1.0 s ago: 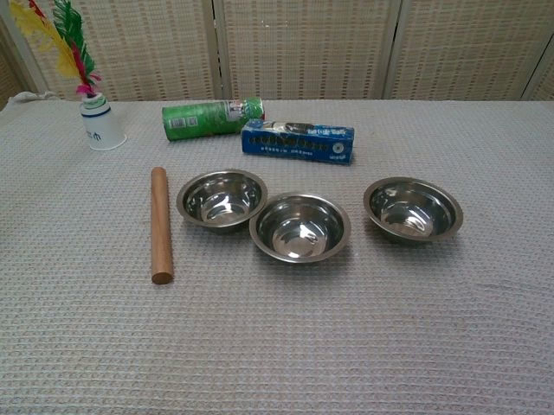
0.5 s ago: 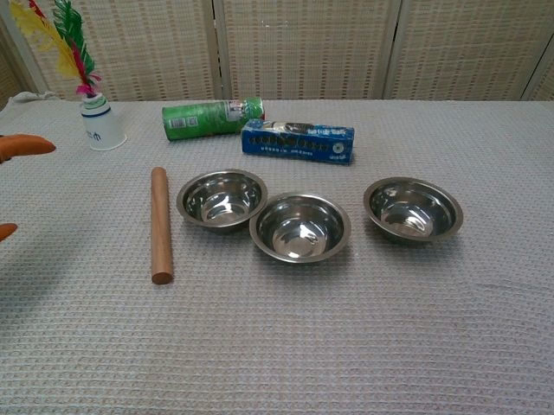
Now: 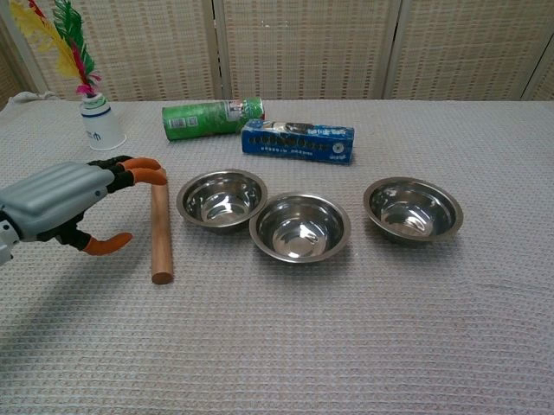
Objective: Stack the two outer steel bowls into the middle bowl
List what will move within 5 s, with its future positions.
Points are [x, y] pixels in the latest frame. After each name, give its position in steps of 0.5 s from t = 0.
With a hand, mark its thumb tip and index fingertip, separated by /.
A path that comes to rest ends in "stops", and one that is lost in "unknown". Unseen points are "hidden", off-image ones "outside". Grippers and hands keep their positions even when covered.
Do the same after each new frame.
steel bowl: [222, 201] [222, 201] [220, 203] [243, 175] [280, 194] [298, 221] stops
steel bowl: [413, 210] [413, 210] [413, 210] [413, 210] [413, 210] [413, 210] [412, 209] [403, 200] [391, 188] [385, 182] [390, 179]
left robot hand: [131, 235]/[165, 182] [177, 235]/[203, 203] [194, 225]/[197, 218] [214, 199]/[218, 193] [245, 209]/[252, 201] [215, 214]/[239, 177] [111, 195]/[141, 138] [40, 171]/[66, 112] [15, 157]/[39, 97] [2, 150]/[18, 84] outside
right robot hand: outside outside outside outside outside outside [479, 256]/[458, 231] [457, 249]/[437, 226] [431, 235]/[413, 214] [417, 213]/[399, 190] [405, 205]/[401, 194]

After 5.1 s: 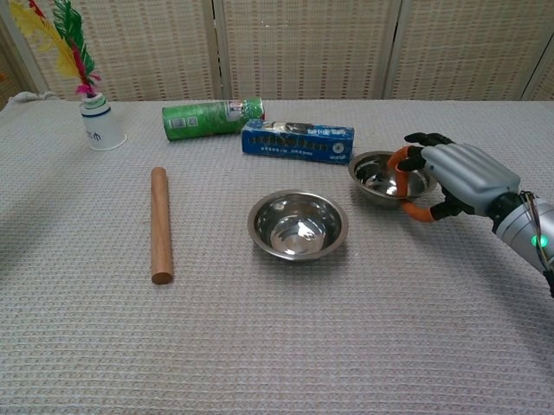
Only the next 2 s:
steel bowl: [392, 178] [349, 172] [293, 186] [297, 223] [297, 225]
right robot hand: [403, 204]/[402, 196] [366, 202]/[364, 194] [314, 220]/[312, 211] [348, 229]/[322, 187] [535, 219]/[496, 111]

